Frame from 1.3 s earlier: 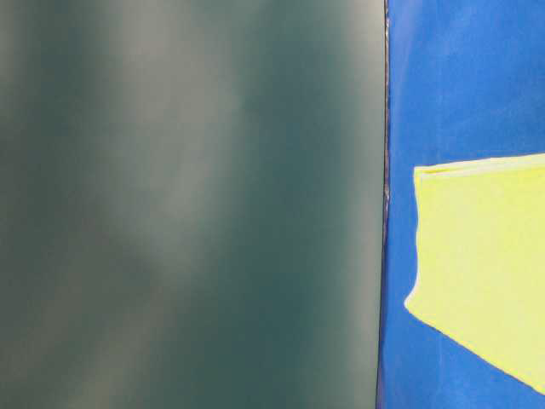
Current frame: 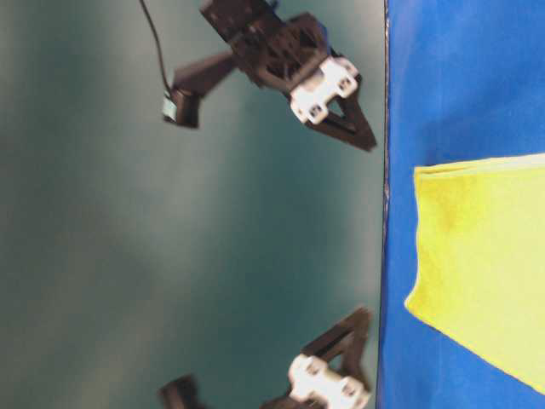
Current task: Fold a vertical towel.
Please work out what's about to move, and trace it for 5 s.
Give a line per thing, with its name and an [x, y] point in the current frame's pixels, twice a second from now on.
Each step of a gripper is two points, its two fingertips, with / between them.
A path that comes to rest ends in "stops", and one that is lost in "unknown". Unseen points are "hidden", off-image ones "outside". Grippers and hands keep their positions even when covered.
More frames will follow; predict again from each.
yellow towel: [496, 262] [496, 262] [495, 262] [485, 256] [468, 257] [443, 251] [443, 251] [485, 254] [490, 253] stops
left gripper: [362, 308]/[370, 314] [403, 292]/[410, 297] [418, 280]/[425, 286] [398, 276]/[404, 281] [362, 269]/[369, 274] [322, 276]/[329, 279] [338, 303]/[346, 307] [447, 317]/[456, 323] [477, 311]/[486, 319] [506, 332]/[540, 345] [332, 364]/[352, 372]
right gripper: [370, 150]/[375, 145] [409, 179]/[415, 173] [423, 189]/[429, 183] [406, 184]/[411, 178] [381, 179]/[386, 174] [326, 181]/[331, 176] [342, 178]/[348, 172] [430, 169]/[437, 160] [466, 171]/[473, 163] [499, 164]/[527, 159] [321, 156]/[337, 150]

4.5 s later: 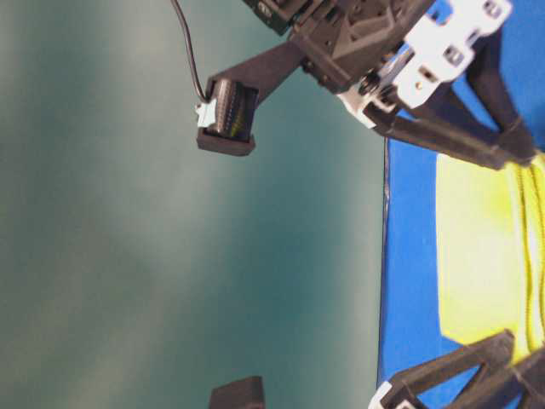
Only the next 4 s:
left gripper: [508, 334]/[543, 348] [314, 367]/[332, 374] outside outside outside outside outside outside outside
right gripper: [502, 164]/[532, 158] [303, 155]/[318, 149] outside outside outside outside outside outside outside

